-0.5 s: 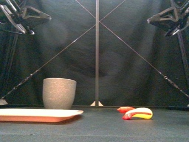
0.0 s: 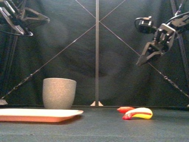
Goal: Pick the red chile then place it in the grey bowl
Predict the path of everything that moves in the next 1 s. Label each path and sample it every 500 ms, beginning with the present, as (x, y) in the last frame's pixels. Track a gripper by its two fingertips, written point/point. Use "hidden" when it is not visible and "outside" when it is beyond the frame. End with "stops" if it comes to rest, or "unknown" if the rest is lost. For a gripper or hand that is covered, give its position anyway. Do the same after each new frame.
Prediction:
right gripper: (138, 65)/(137, 64) (131, 92)/(127, 91) (129, 105)/(124, 103)

